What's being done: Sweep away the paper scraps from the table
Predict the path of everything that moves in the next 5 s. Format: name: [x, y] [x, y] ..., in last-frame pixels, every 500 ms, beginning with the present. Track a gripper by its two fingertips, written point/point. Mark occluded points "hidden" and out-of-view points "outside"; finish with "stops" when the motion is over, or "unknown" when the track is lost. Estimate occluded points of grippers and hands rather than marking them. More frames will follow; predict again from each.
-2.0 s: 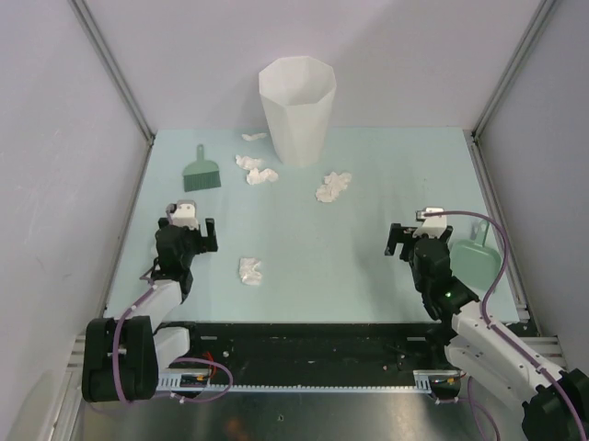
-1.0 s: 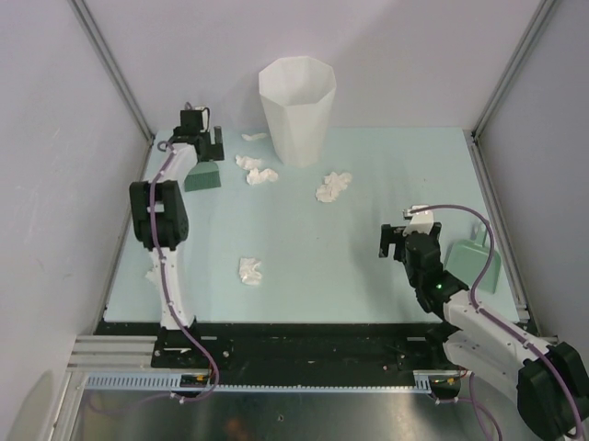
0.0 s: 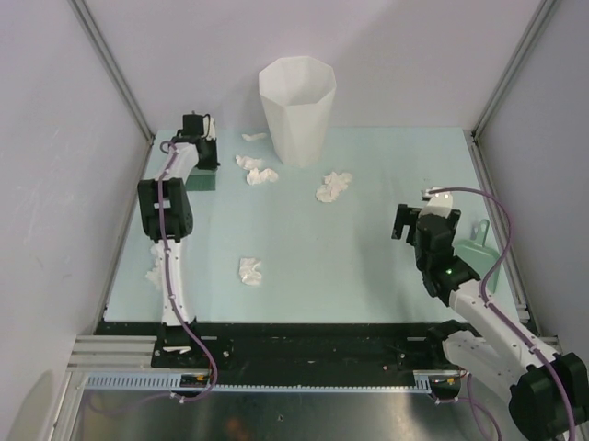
green hand brush: [200, 174] [201, 193] [207, 204] [214, 216] [218, 223] [220, 224] [229, 217] [247, 194] [261, 190] [287, 207] [304, 246]
robot's left gripper: [213, 170]/[216, 170] [220, 193]/[220, 193] [227, 230]/[227, 231] [238, 194]/[249, 210] [234, 202]/[246, 218] [240, 214]/[241, 215] [250, 196]/[250, 196] [263, 165]/[263, 165] [262, 160]/[262, 160] [240, 165]/[263, 186] [262, 210]/[267, 242]
robot's right gripper: [401, 218]/[434, 222] [410, 222]/[444, 229] [409, 222]/[442, 229] [404, 224]/[437, 229] [402, 226]/[434, 230] [402, 225]/[434, 230] [383, 221]/[413, 224] [268, 198]/[293, 190] [258, 194]/[259, 194] [297, 213]/[298, 212] [314, 246]/[314, 244]

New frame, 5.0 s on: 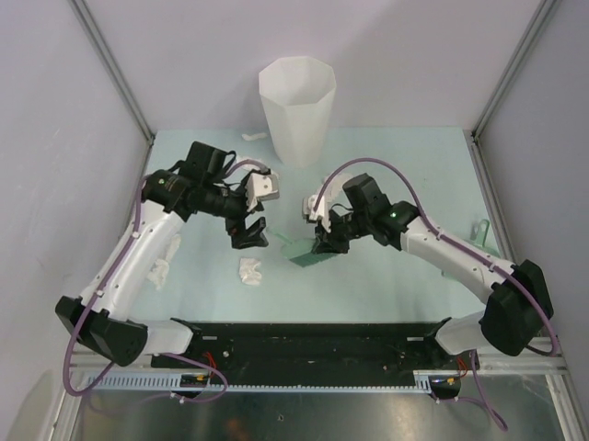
green hand brush: [306, 250] [307, 257] [301, 256] [290, 244] [278, 232] [255, 217] [224, 203] [217, 202] [214, 202] [212, 201] [209, 200]
green dustpan: [474, 261] [474, 261] [468, 259] [454, 255] [440, 251] [399, 251] [337, 258] [327, 262] [327, 255] [339, 233] [350, 219]
robot's left gripper: [264, 212]/[268, 243] [278, 242]/[277, 250] [271, 236]/[271, 236] [246, 221]/[246, 221] [246, 223]/[246, 223] [231, 213]/[231, 214] [195, 206]/[195, 206] [194, 207]/[194, 207] [193, 207]/[193, 207] [190, 207]/[190, 207] [188, 206]/[188, 206]
robot's right gripper: [312, 250]/[312, 248] [314, 255]/[314, 254] [326, 228]/[346, 204] [470, 178]/[495, 200] [466, 215]/[484, 233] [371, 209]/[377, 208] [278, 276]/[277, 261] [264, 291]/[269, 257] [290, 302]/[290, 302] [319, 271]/[319, 271] [369, 232]/[386, 229]

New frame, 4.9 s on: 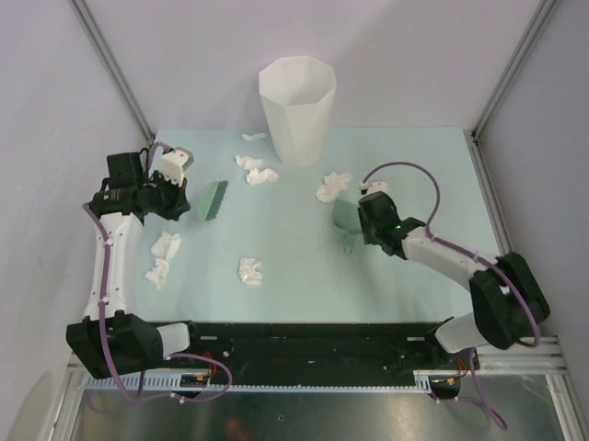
green hand brush: [209, 200] [210, 200] [201, 202] [165, 210] [165, 234] [185, 230] [219, 203] hidden [239, 118] [256, 143] [255, 180]
green dustpan: [350, 219] [351, 220] [349, 219] [325, 219] [324, 219] [326, 220] [332, 221] [329, 217] [329, 208] [329, 207] [327, 222]
thin paper scrap: [254, 137] [254, 137] [254, 137] [254, 137] [254, 137] [254, 137] [254, 137] [254, 137] hidden hidden [259, 162]
crumpled paper scrap: [262, 175] [262, 175] [262, 175] [262, 175] [262, 175] [262, 175] [262, 175] [262, 175] [262, 175] [262, 175] [269, 194]
crumpled paper scrap: [328, 191] [328, 191] [325, 190] [314, 187] stops
crumpled paper scrap: [166, 245] [166, 245] [166, 245] [166, 245] [168, 245] [199, 238] [255, 224] [270, 220] stops
oblong crumpled paper scrap: [157, 273] [157, 273] [157, 273] [157, 273] [157, 273] [173, 269] [201, 262] [208, 260] stops
robot's left gripper: [188, 206]/[188, 206] [189, 206]/[189, 206] [187, 207]/[187, 207] [148, 221]/[148, 221] [134, 268]/[134, 268] [211, 234]/[211, 234] [227, 210]/[227, 210] [223, 151]/[223, 151] [235, 129]/[235, 129] [245, 152]/[245, 152] [242, 191]/[242, 191]
robot's right gripper: [369, 233]/[379, 231] [336, 248]/[366, 249] [347, 252]/[351, 252] [338, 254]/[345, 252] [339, 255]/[345, 252] [345, 254]/[352, 252] [353, 260]/[360, 257] [349, 255]/[355, 252] [349, 250]/[356, 246] [348, 249]/[355, 246] [347, 259]/[354, 256]

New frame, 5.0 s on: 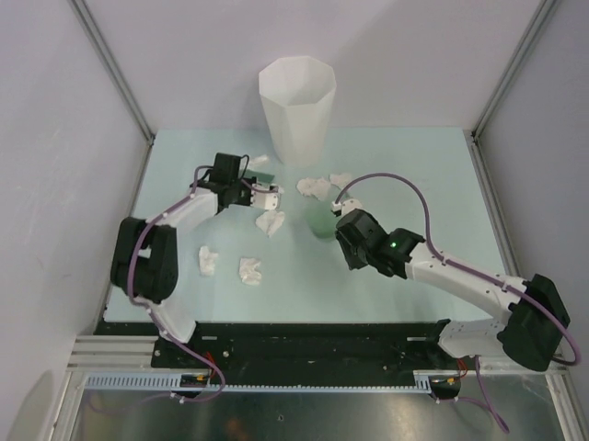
green hand brush: [255, 180] [252, 179] [175, 220] [213, 236] [253, 252] [265, 267] [255, 278] [267, 258] [281, 227] [283, 212] [297, 223]
green dustpan: [328, 220] [315, 254] [316, 259] [314, 279] [313, 299] [312, 318] [309, 315] [313, 292] [318, 282] [321, 274] [319, 262]
thin paper scrap: [259, 161] [272, 189] [272, 189] [272, 189] [272, 189] [272, 189] [272, 189] hidden [272, 189] [272, 189] hidden
crumpled paper scrap: [250, 271] [250, 271] [250, 271] [261, 278] [271, 286] [271, 286] [269, 282] [283, 255] [300, 235] [303, 234] [315, 247]
crumpled paper scrap: [270, 220] [271, 221] [271, 221] [271, 221] [271, 221] [271, 221] [271, 221] [271, 221] [269, 222] [269, 223] [278, 229]
oblong crumpled paper scrap: [208, 260] [208, 260] [208, 260] [234, 264] [260, 268] [260, 268] [258, 264] [258, 261] [260, 254] stops
robot's left gripper: [242, 189]/[242, 189] [239, 182]/[239, 182] [163, 228]/[163, 229] [205, 260]/[205, 260] [244, 242]/[244, 242] [248, 238]/[248, 238] [236, 268]/[236, 268] [257, 241]/[257, 241] [267, 212]/[267, 212] [269, 198]/[269, 198] [288, 212]/[288, 212]
robot's right gripper: [348, 258]/[354, 255] [341, 289]/[348, 286] [344, 294]/[350, 290] [346, 300]/[352, 296] [346, 333]/[352, 329] [349, 354]/[355, 349] [344, 353]/[349, 347] [345, 319]/[352, 315] [348, 322]/[354, 318] [350, 305]/[356, 302] [346, 301]/[353, 298]

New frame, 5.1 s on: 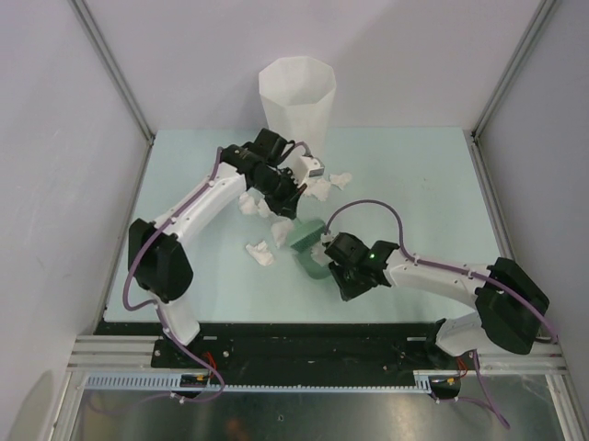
green hand brush: [303, 232] [296, 222] [245, 193] [247, 219] [247, 219] [247, 220] [247, 220] [248, 220] [250, 222] [260, 226] [282, 232]
green dustpan: [318, 258] [321, 245] [329, 197] [352, 89] [339, 42] [305, 44] [305, 37] [302, 77] [304, 215] [307, 278] [308, 262]
crumpled paper scrap: [320, 253] [326, 244] [337, 198] [355, 94] [340, 54] [300, 72] hidden hidden hidden hidden hidden
crumpled paper scrap: [283, 232] [288, 241] [291, 239] [291, 239] [291, 239] [291, 239] [291, 239] [291, 239] [291, 239] [291, 239] [303, 245]
robot's left gripper: [295, 217]/[295, 217] [282, 208]/[282, 208] [226, 185]/[226, 185] [229, 209]/[229, 209] [229, 210]/[229, 210] [229, 210]/[229, 210] [229, 211]/[229, 211] [228, 211]/[228, 211] [229, 212]/[229, 212] [245, 214]/[245, 214] [272, 220]/[272, 220]
robot's right gripper: [344, 297]/[351, 293] [346, 283]/[352, 280] [354, 239]/[361, 236] [361, 119]/[369, 117] [349, 77]/[355, 72] [336, 85]/[337, 80] [342, 79]/[343, 74] [323, 119]/[332, 113] [335, 277]/[341, 273] [339, 313]/[345, 309] [339, 299]/[345, 295]

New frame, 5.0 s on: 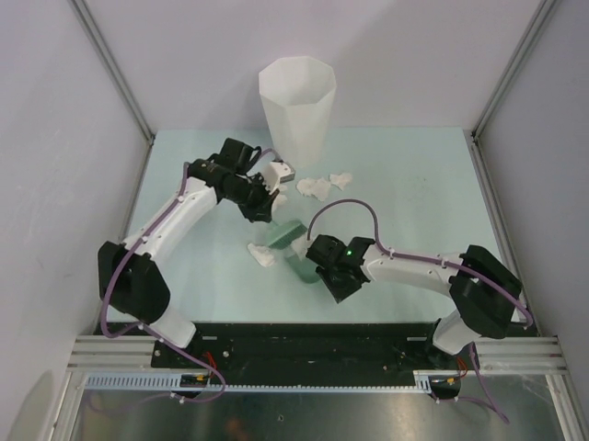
green hand brush: [283, 232] [280, 227] [244, 213] [244, 238] [244, 239] [246, 238] [246, 238] [247, 236] [293, 182] hidden hidden
green dustpan: [307, 263] [310, 256] [335, 227] [357, 102] [354, 40] [309, 39] [302, 44] [300, 39] [395, 149] [422, 166] [407, 176]
crumpled paper scrap: [314, 187] [314, 187] [314, 187] [314, 187] [314, 187] [314, 187] [314, 187] [314, 187] [314, 187] [314, 187] [295, 216]
small crumpled paper scrap: [341, 180] [341, 180] [341, 180] [341, 180] [341, 180] [341, 180] hidden [341, 180] [341, 180] hidden [331, 194]
crumpled paper scrap: [303, 245] [317, 242] [334, 224] [358, 111] [356, 52] [312, 52] hidden hidden hidden hidden hidden
oblong crumpled paper scrap: [261, 255] [282, 267] stops
robot's left gripper: [271, 219]/[271, 219] [261, 217]/[261, 217] [226, 206]/[226, 206] [227, 230]/[227, 230] [228, 230]/[228, 230] [228, 229]/[228, 229] [228, 230]/[228, 230] [229, 228]/[229, 228] [282, 179]/[282, 179] [337, 165]/[337, 165] [308, 206]/[308, 206]
robot's right gripper: [339, 299]/[345, 295] [339, 291]/[345, 287] [354, 265]/[361, 262] [374, 152]/[382, 149] [364, 85]/[370, 80] [347, 75]/[348, 69] [345, 70]/[345, 65] [342, 83]/[348, 77] [403, 194]/[411, 193] [421, 211]/[429, 212] [408, 219]/[416, 219]

